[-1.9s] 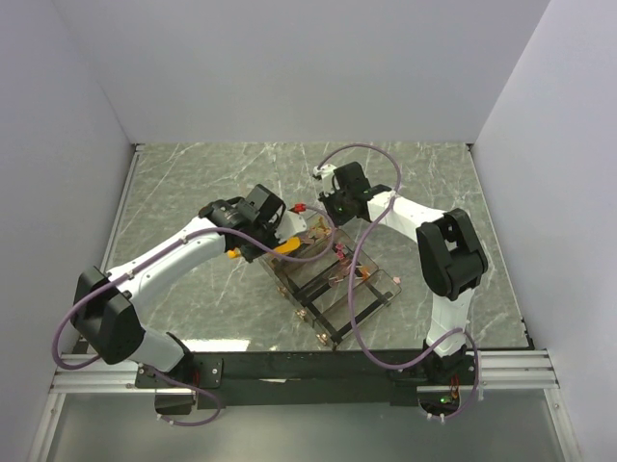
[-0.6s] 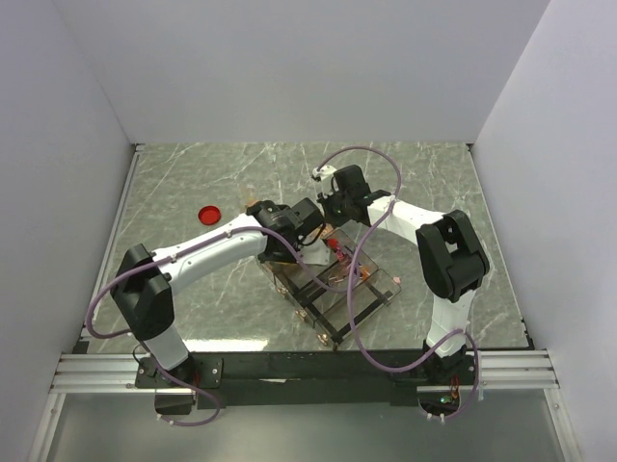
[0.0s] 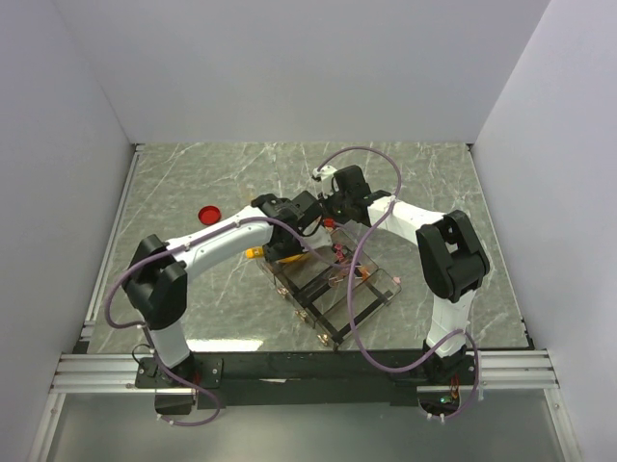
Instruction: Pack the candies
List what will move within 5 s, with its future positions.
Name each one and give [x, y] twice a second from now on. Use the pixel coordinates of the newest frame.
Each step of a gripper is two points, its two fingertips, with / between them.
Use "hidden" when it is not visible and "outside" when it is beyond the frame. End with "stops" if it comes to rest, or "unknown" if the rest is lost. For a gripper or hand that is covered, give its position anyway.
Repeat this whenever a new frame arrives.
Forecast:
orange plastic scoop: [287, 253] [294, 250] [295, 252] [296, 253] [290, 255] [288, 256] [287, 255] [289, 251] [293, 247] [298, 242] [304, 242]
robot's left gripper: [269, 252]/[270, 259] [278, 253]/[281, 259] [284, 262]/[288, 268] [279, 260]/[284, 266] [266, 257]/[269, 263] [268, 261]/[271, 268] [260, 266]/[264, 272] [273, 254]/[278, 259] [276, 247]/[280, 253] [285, 243]/[288, 249] [285, 249]/[289, 254]

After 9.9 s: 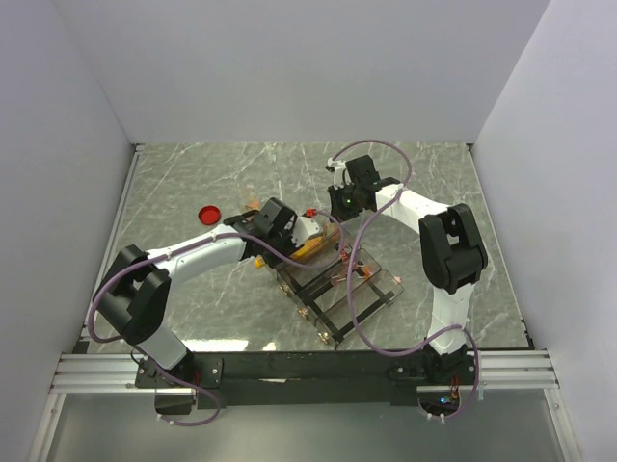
orange plastic scoop: [298, 248] [302, 245] [307, 242] [310, 242] [311, 244] [311, 245] [311, 246] [304, 242] [279, 223] [251, 211] [228, 206]
robot's left gripper: [279, 255]/[282, 261] [282, 254]/[285, 260] [294, 253]/[298, 258] [298, 254]/[303, 258] [296, 254]/[301, 258] [292, 257]/[298, 261] [295, 260]/[300, 265] [293, 255]/[298, 259] [262, 238]/[268, 242] [222, 214]/[229, 217] [213, 217]/[219, 221]
robot's right gripper: [331, 220]/[331, 220] [331, 220]/[331, 220] [332, 221]/[332, 221] [333, 221]/[333, 221] [333, 221]/[333, 221] [333, 221]/[334, 221] [330, 212]/[346, 209] [339, 215]/[361, 211] [356, 219]/[381, 214] [356, 229]/[381, 223] [354, 228]/[380, 221]

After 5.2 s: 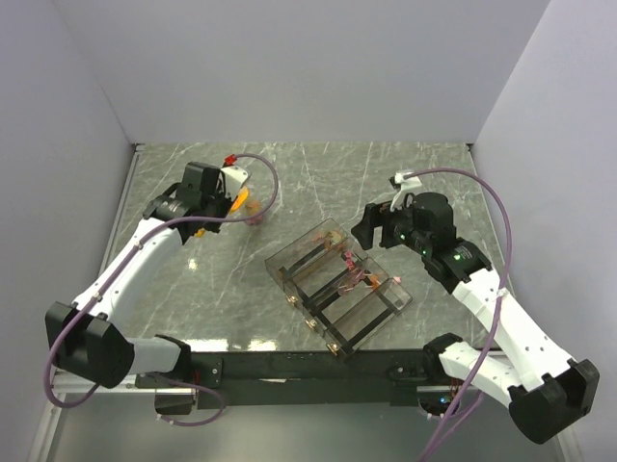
orange plastic scoop: [227, 207] [228, 206] [233, 202] hidden hidden hidden hidden [243, 197] [212, 209] [182, 222] [164, 232]
robot's left gripper: [212, 214]/[219, 219] [211, 212]/[218, 217] [212, 209]/[218, 215] [215, 208]/[219, 215] [214, 206]/[218, 213] [219, 203]/[222, 210] [221, 201]/[224, 209] [224, 200]/[228, 207] [186, 199]/[194, 202] [161, 234]/[168, 232] [162, 243]/[172, 239]
robot's right gripper: [353, 229]/[380, 221] [354, 233]/[382, 225] [354, 234]/[383, 225] [354, 234]/[383, 225] [354, 234]/[382, 225] [354, 234]/[382, 225] [353, 234]/[382, 225] [353, 234]/[382, 225] [354, 234]/[383, 225] [351, 237]/[379, 228] [339, 249]/[367, 241]

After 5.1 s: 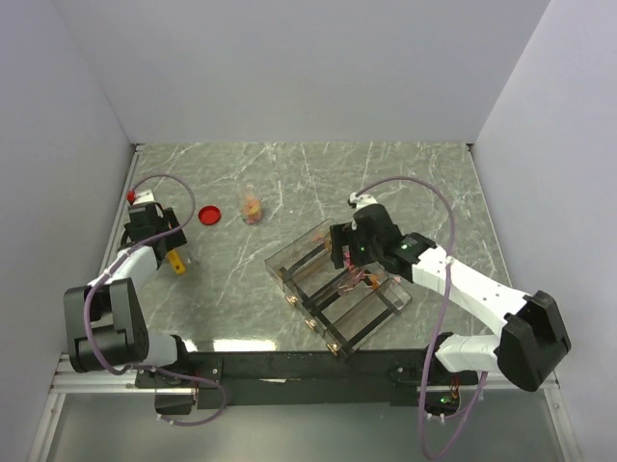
clear compartment candy organizer: [338, 287] [338, 287] [346, 283] [356, 269] [367, 247] [379, 226] stops
small clear jar: [251, 205] [251, 205] [251, 205] [251, 205] [251, 205] [251, 205] [251, 205] [261, 219] [289, 257] [305, 292] [305, 292]
robot's left gripper: [153, 246]/[177, 236] [143, 220]/[178, 208] [149, 214]/[188, 207] [159, 211]/[197, 207] [181, 213]/[217, 212] [199, 195]/[231, 194] [220, 189]/[239, 188] [239, 195]/[239, 195] [270, 234]/[270, 234] [292, 275]/[298, 277] [245, 230]/[270, 232]
robot's right gripper: [333, 256]/[362, 250] [336, 273]/[364, 274] [347, 267]/[355, 268] [368, 243]/[370, 243] [376, 204]/[378, 204] [366, 196]/[387, 196] [364, 203]/[391, 205] [367, 225]/[395, 226] [371, 228]/[399, 228] [373, 235]/[401, 235] [371, 237]/[400, 235]

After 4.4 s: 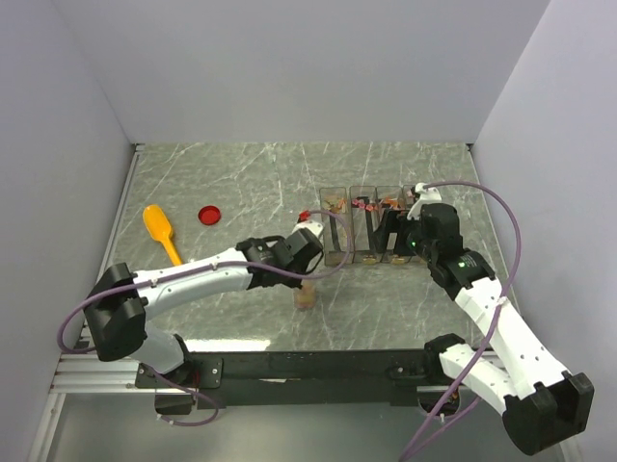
red round lid: [209, 215] [209, 215] [209, 215] [209, 215] [215, 212] [244, 201] [271, 205] [282, 203] [287, 205] [289, 208] [289, 210]
robot's left gripper: [293, 274]/[295, 274] [259, 241]/[283, 246] [209, 207]/[224, 204] [216, 211]/[222, 209] [223, 213]/[223, 213] [251, 196]/[251, 196] [272, 201]/[272, 201] [281, 198]/[281, 198] [285, 201]/[285, 201] stops
robot's right gripper: [373, 235]/[401, 235] [371, 237]/[400, 235] [373, 241]/[401, 239] [371, 242]/[400, 240] [368, 244]/[396, 241] [331, 241]/[349, 235] [298, 220]/[311, 213] [288, 206]/[299, 199] [287, 208]/[295, 200] stops

